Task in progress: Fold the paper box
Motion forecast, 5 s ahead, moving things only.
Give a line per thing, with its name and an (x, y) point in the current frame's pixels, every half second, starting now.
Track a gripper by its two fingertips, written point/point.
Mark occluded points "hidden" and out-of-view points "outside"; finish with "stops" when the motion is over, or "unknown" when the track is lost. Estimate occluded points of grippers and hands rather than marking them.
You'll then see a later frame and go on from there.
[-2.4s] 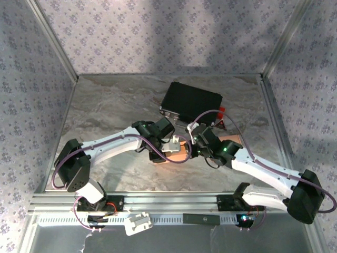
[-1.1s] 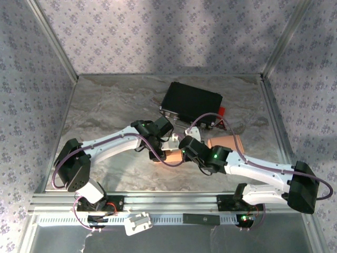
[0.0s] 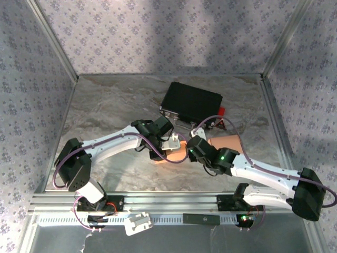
robot's left gripper: (161, 150)/(163, 157) (162, 149)/(163, 157) (162, 149)/(163, 156) (162, 149)/(164, 156) (162, 148)/(164, 155) (162, 147)/(164, 154) (159, 139)/(165, 149) (148, 141)/(154, 145) (147, 146)/(153, 149) (152, 146)/(154, 147) (153, 147)/(154, 147)
robot's right gripper: (189, 148)/(193, 147) (187, 143)/(191, 142) (187, 143)/(189, 143) (188, 144)/(188, 144) stops

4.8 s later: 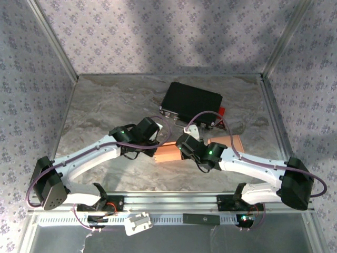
orange paper box: (170, 151) (171, 152) (173, 152) (174, 153) (175, 153) stops
robot's left gripper: (153, 146)/(154, 147) (154, 148)/(155, 148) (157, 149)/(157, 150) (158, 149)/(158, 149) (159, 152)/(159, 152) (160, 154)/(160, 154) (160, 154)/(160, 154) (160, 153)/(160, 153) (160, 153)/(160, 153) (157, 151)/(164, 153) (162, 149)/(165, 149)
robot's right gripper: (187, 145)/(187, 145) (187, 145)/(188, 145) (189, 145)/(189, 145) (190, 145)/(190, 145) (191, 147)/(191, 147) (185, 151)/(194, 149) (191, 146)/(204, 153) (191, 144)/(195, 159) (191, 147)/(193, 157) stops

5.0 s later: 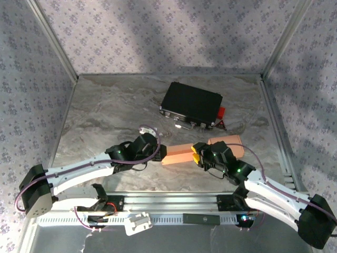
orange paper box: (177, 154) (177, 154) (177, 154) (177, 154) (176, 154) (173, 151) (171, 149) (165, 146) stops
robot's left gripper: (161, 149)/(165, 149) (160, 152)/(163, 152) (161, 154)/(162, 154) (161, 154)/(162, 154) (159, 155)/(162, 155) (155, 150)/(160, 150) (146, 145)/(151, 146) (145, 145)/(150, 145) (137, 147)/(147, 147) (108, 127)/(124, 120) (86, 135)/(106, 129)
robot's right gripper: (192, 148)/(193, 155) (192, 149)/(193, 154) (193, 151)/(193, 154) (190, 147)/(195, 159) (173, 142)/(179, 158) (171, 146)/(174, 155) (171, 149)/(173, 154) (165, 149)/(170, 158) (179, 141)/(190, 153) (204, 122)/(226, 125) (238, 130)/(260, 136)

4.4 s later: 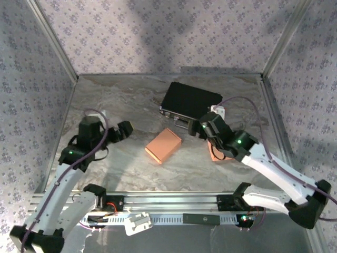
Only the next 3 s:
robot's left gripper: (115, 132)/(131, 126) (84, 131)/(103, 123) (93, 130)/(112, 128) (93, 127)/(111, 124) (92, 123)/(110, 120) stops
robot's right gripper: (193, 124)/(214, 127) (237, 127)/(259, 134) (242, 132)/(262, 139) (242, 134)/(261, 142) (240, 131)/(259, 139) (231, 119)/(249, 123) (228, 120)/(246, 123)

